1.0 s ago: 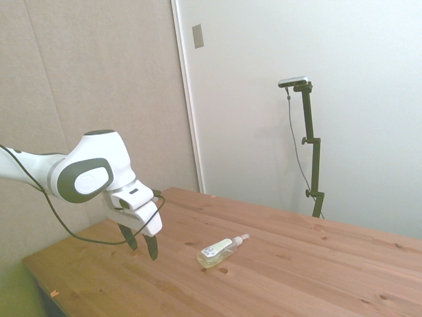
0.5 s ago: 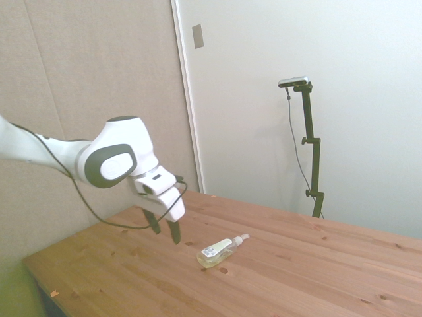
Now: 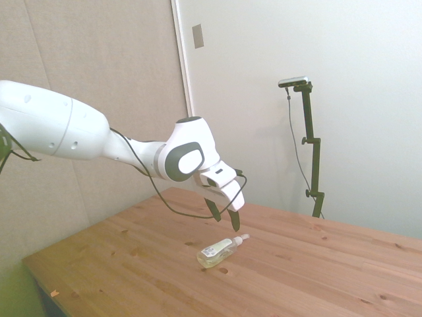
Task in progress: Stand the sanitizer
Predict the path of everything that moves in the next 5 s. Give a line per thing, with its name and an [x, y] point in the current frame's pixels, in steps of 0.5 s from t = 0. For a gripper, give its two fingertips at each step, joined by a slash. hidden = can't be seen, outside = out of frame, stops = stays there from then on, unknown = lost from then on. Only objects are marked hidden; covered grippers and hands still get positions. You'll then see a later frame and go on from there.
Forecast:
clear sanitizer pump bottle: [220, 252] [220, 252] [220, 252] [221, 251] [222, 251] [223, 250] [233, 230] [244, 210] [243, 217] [241, 222] [240, 223]
gripper: [236, 228]/[220, 219] [248, 235]/[232, 226] [252, 242]/[237, 233] [252, 245]/[237, 235] [248, 242]/[241, 238] [248, 238]/[247, 237] [253, 211]/[253, 211] [252, 181]/[252, 180] [243, 193]/[243, 192] [241, 196]/[241, 196] [237, 202]/[234, 198]

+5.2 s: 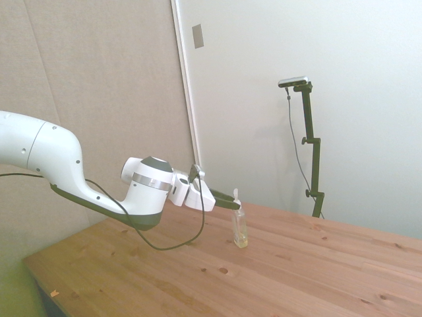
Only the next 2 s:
gripper: [236, 206]/[232, 201] [223, 218]/[213, 211] [202, 229]/[189, 224] [200, 236]/[178, 233] [198, 245]/[175, 243]

